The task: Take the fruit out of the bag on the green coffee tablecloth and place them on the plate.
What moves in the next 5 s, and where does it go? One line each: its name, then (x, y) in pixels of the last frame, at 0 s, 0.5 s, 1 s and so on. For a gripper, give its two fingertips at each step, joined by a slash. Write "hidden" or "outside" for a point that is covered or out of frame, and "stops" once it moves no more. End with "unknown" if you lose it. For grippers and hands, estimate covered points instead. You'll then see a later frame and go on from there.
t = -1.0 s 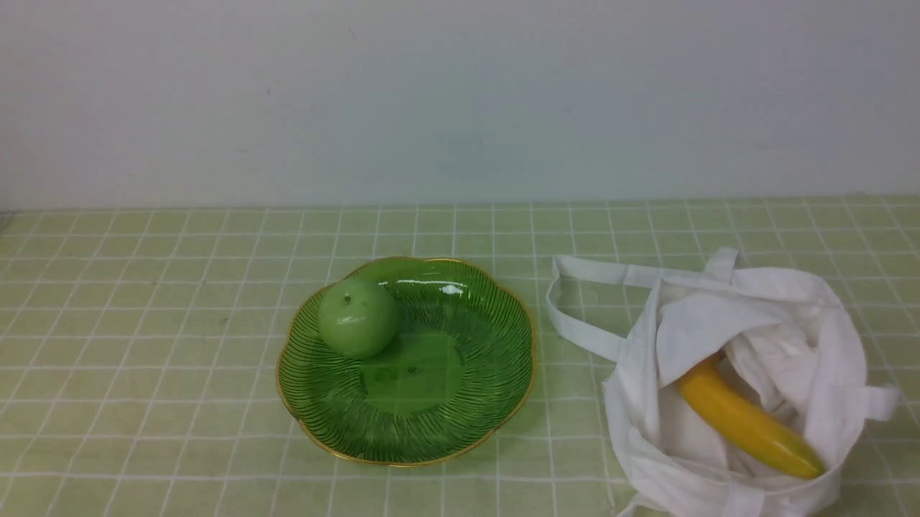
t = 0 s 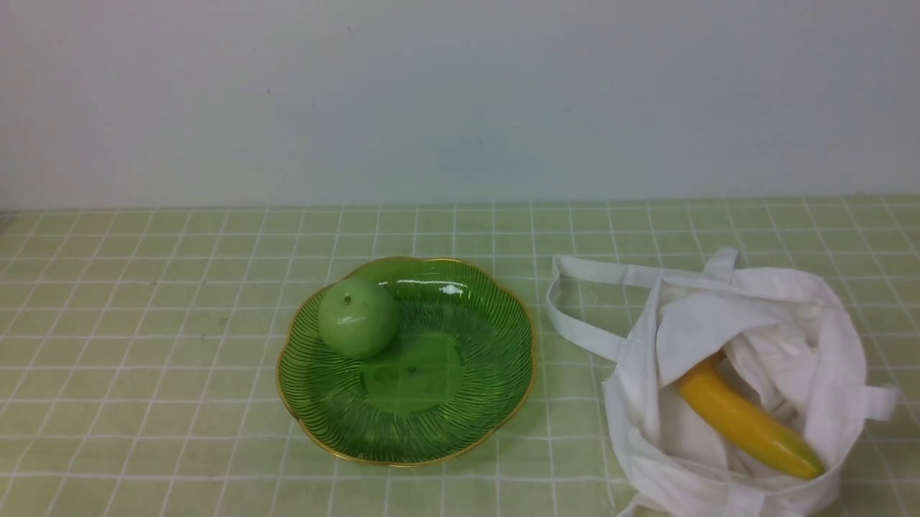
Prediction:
yellow banana: (739, 414) (739, 414) (739, 414) (739, 414) (733, 404) (727, 395) (702, 384) (602, 364) (503, 345) (430, 338) (405, 349)
robot's right gripper: outside outside outside (804, 412)/(812, 407) (718, 437)/(779, 399) (726, 453)/(762, 435) (707, 408)/(747, 394) (676, 464)/(715, 451) (474, 380)/(506, 370) (422, 354)/(472, 351) (478, 287)/(505, 279)

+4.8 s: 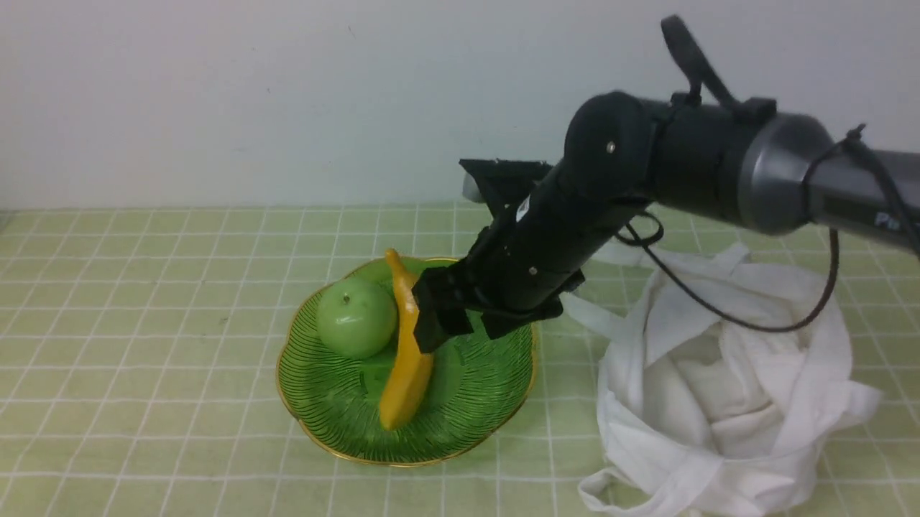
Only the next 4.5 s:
robot's right gripper: (422, 339)/(480, 328) (597, 158)/(597, 158) outside outside outside outside outside stops

